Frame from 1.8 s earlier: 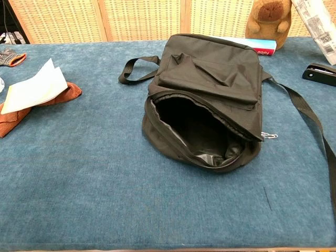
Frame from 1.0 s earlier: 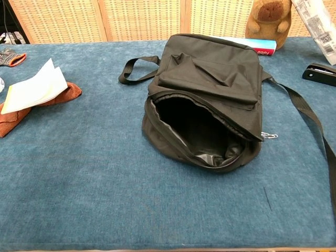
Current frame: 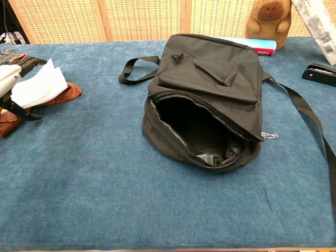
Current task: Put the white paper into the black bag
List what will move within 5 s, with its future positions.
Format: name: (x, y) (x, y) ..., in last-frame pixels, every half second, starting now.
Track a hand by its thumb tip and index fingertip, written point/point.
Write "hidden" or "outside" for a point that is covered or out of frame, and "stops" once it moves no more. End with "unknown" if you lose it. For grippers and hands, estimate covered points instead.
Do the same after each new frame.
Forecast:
white paper booklet with yellow stripe: (36, 90) (36, 87) (32, 80) (31, 69) (38, 44) (49, 22) (58, 10) (63, 4) (64, 5) (79, 19) (120, 45)
black backpack: (205, 103) (205, 103) (205, 103) (205, 103) (205, 103) (205, 103) (205, 103) (205, 103) (208, 103) (214, 100) (215, 99)
left robot hand: (42, 117)/(47, 62) (29, 106)/(38, 56) (24, 90)/(30, 66) (21, 68)/(25, 55) (24, 36)/(29, 19) (32, 9)/(37, 2) outside outside outside (54, 9)/(62, 0) (87, 32)/(95, 15)
right robot hand: outside outside outside outside (293, 120)/(265, 45) (255, 125)/(233, 54) (216, 132)/(204, 69) (207, 134)/(201, 82) (228, 110)/(225, 80) (244, 76)/(242, 58) (243, 63)/(241, 46)

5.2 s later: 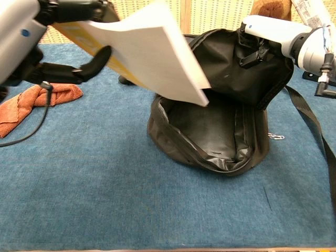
white paper booklet with yellow stripe: (142, 55) (194, 73) (216, 89) (217, 106) (205, 106) (195, 102) (195, 103) (195, 104) stops
black backpack: (215, 99) (216, 94) (217, 90) (219, 86) (219, 84) (218, 83) (218, 83) (218, 86) (218, 93) (209, 100) (207, 104)
left robot hand: (109, 48)/(118, 25) (173, 63)/(187, 46) (205, 81)/(220, 67) (208, 106)/(226, 96) (197, 113)/(216, 102) (184, 113)/(210, 93) (178, 121)/(214, 75) (151, 109)/(175, 43) (90, 75)/(91, 12) (38, 52)/(23, 1) outside
right robot hand: (240, 64)/(238, 46) (240, 51)/(239, 33) (243, 41)/(241, 22) (248, 35)/(246, 15) (250, 29)/(248, 9) (252, 24)/(249, 5) (257, 24)/(254, 5) (262, 33)/(259, 13) (272, 51)/(266, 32) (256, 103)/(238, 72) (244, 125)/(211, 61)

